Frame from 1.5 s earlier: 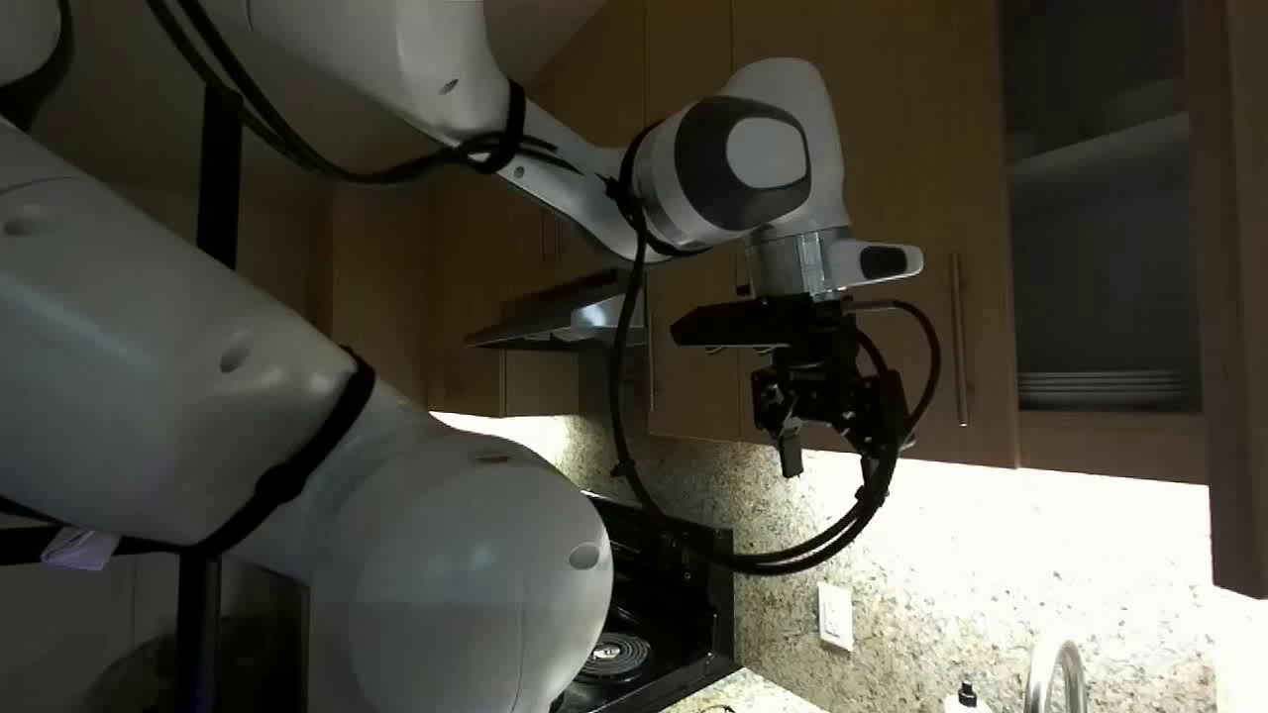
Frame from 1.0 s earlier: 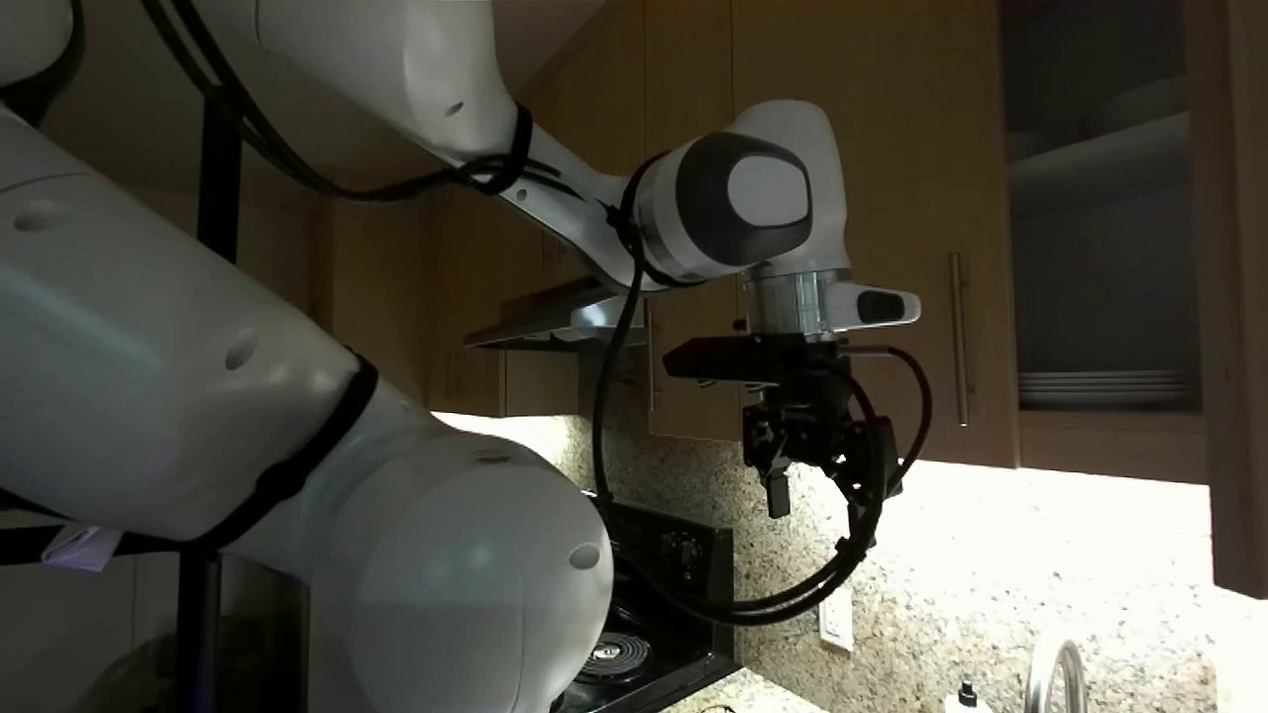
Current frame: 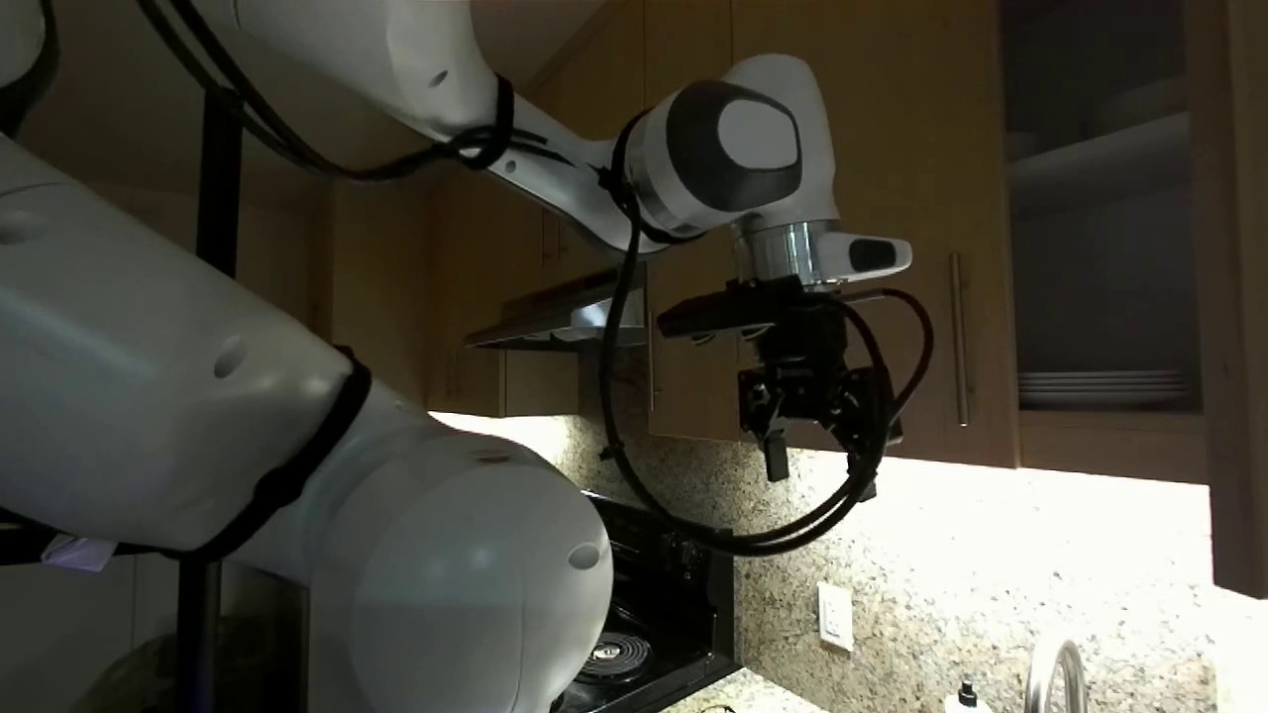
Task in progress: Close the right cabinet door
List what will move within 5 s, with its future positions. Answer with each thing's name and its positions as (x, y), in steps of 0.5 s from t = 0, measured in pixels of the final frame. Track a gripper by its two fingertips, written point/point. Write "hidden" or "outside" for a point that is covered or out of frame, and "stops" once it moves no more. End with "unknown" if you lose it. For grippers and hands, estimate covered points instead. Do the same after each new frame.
gripper: (861, 499)/(783, 480) (859, 445)/(775, 443) (913, 361)/(817, 378) (995, 265)/(897, 296) (1056, 183)/(971, 224) (975, 190)/(924, 219) (969, 175)/(959, 181) (1086, 82)/(1078, 88) outside outside outside

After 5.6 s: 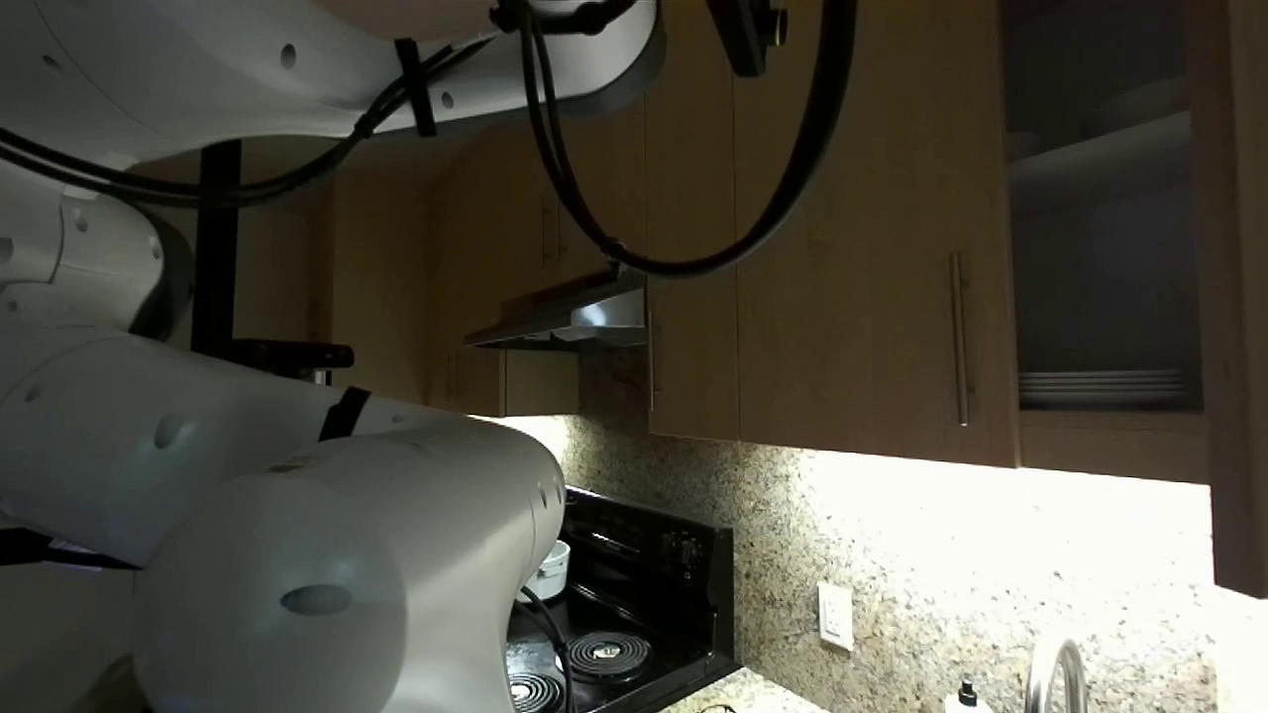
wooden cabinet door with metal handle: (1234, 289) (1234, 289) (1234, 289) (1234, 289) (1222, 287) (1193, 279) (1161, 269) (1152, 265) (1142, 260) (1132, 252) (1129, 249)
gripper: outside outside outside outside outside outside outside outside (1164, 23)/(1156, 26) (1139, 30)/(1131, 33) (1110, 39)/(1102, 42)

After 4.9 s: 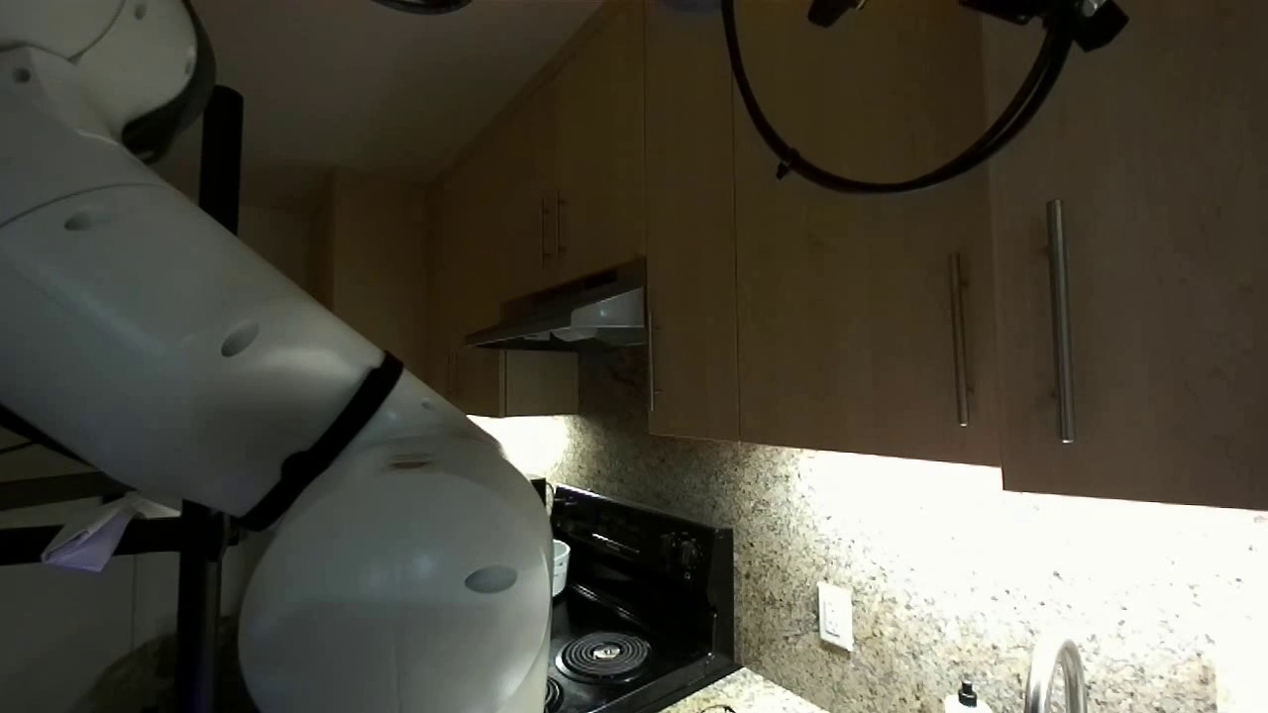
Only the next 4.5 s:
gripper: (1114, 35)/(1107, 39) (1071, 42)/(1063, 46) (1025, 72)/(1018, 75) (1004, 149)/(997, 153) (969, 246)/(961, 250) (965, 292)/(958, 295) (932, 320)/(925, 323) (918, 339)/(912, 342) (937, 324)/(890, 342) (929, 311)/(831, 336)

